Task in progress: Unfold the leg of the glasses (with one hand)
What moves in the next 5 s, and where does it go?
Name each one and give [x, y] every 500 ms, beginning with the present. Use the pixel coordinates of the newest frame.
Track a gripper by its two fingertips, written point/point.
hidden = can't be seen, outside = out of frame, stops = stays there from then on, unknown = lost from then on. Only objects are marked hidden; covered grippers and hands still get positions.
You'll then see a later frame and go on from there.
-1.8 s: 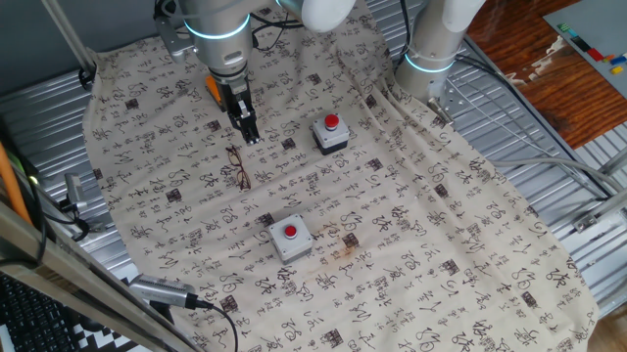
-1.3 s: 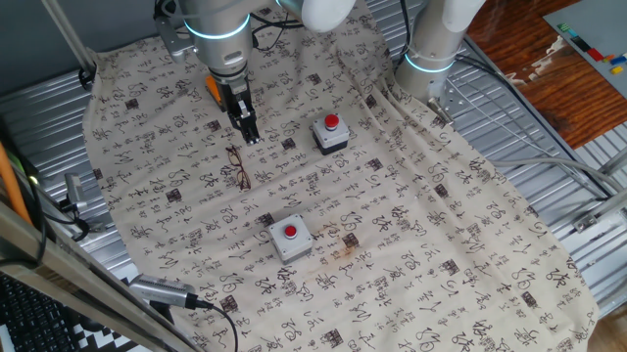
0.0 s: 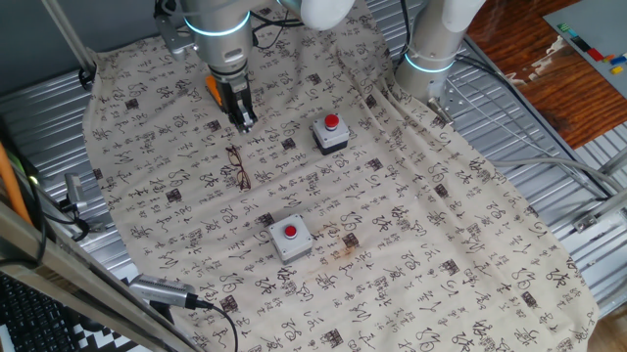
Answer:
gripper: [244, 132]/[242, 128] [243, 130]/[243, 130] [244, 130]/[244, 130] [246, 129]/[246, 129] [244, 130]/[244, 130] [238, 135]/[238, 135] [230, 157]/[230, 157] [232, 165]/[232, 165] [233, 163]/[233, 163] [240, 161]/[236, 162] [250, 166]/[230, 167]

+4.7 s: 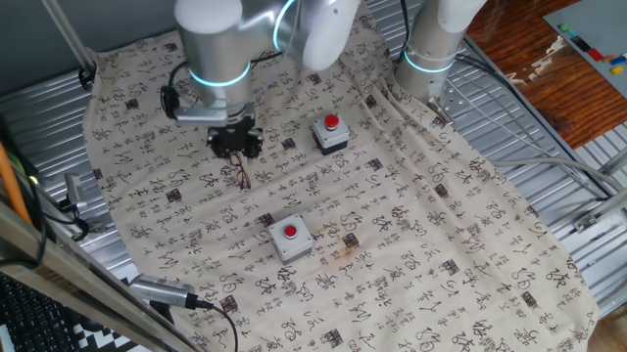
gripper: [245, 164]/[235, 164] [252, 165]/[229, 166] [251, 169]/[230, 170] [246, 174]/[230, 176] [242, 175]/[234, 176] [247, 173]/[240, 174] [244, 174]/[243, 174] [244, 173]/[243, 173] [244, 160]/[243, 160] [245, 152]/[245, 152] [239, 160]/[238, 160]

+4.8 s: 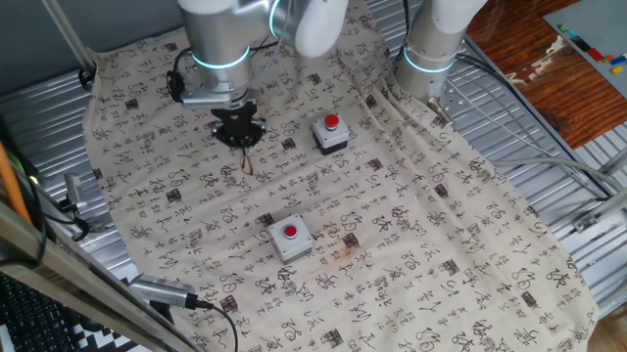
dark red-framed glasses: [244, 154] [233, 161] [230, 163] [230, 161] [230, 160] [229, 160] [228, 160] [227, 158] [226, 158] [227, 166] [228, 165]
gripper: [244, 154]/[244, 154] [233, 162]/[232, 162] [230, 160]/[230, 160] [232, 156]/[231, 156] [228, 157]/[228, 158] [228, 158]/[228, 158] [228, 154]/[227, 154] [226, 146]/[225, 146] [226, 150]/[226, 150] [227, 160]/[227, 160] [227, 157]/[227, 157]

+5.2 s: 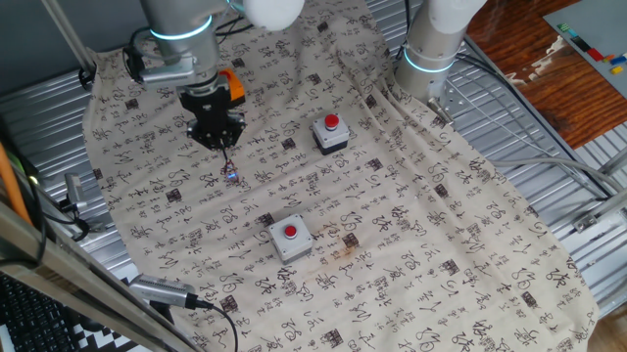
dark red-framed glasses: [228, 165] [227, 171] [227, 174] [227, 174] [227, 173] [228, 173] [228, 173] [234, 175] [235, 178] stops
gripper: [227, 157]/[227, 157] [227, 166]/[226, 166] [227, 171]/[227, 171] [227, 165]/[227, 165] [227, 165]/[227, 165] [228, 165]/[227, 165] [229, 166]/[229, 166] [233, 165]/[233, 165] [233, 166]/[233, 166] [233, 170]/[232, 170] [233, 172]/[233, 172]

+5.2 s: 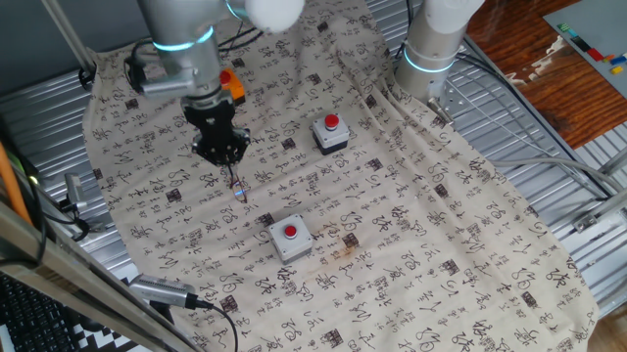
dark red-framed glasses: [236, 182] [236, 182] [235, 181] [235, 181] [235, 180] [235, 179] [234, 178] [233, 176] [216, 173] [206, 171] [206, 171]

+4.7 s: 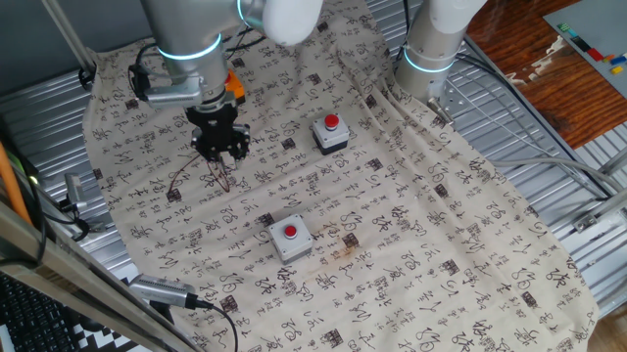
gripper: [237, 167]/[226, 169] [229, 170]/[229, 170] [231, 168]/[231, 168] [226, 168]/[226, 168] [213, 169]/[213, 169] [209, 168]/[209, 168] [208, 169]/[208, 169] [207, 172]/[207, 172] [211, 170]/[211, 170] [210, 173]/[210, 173] [213, 176]/[213, 176]

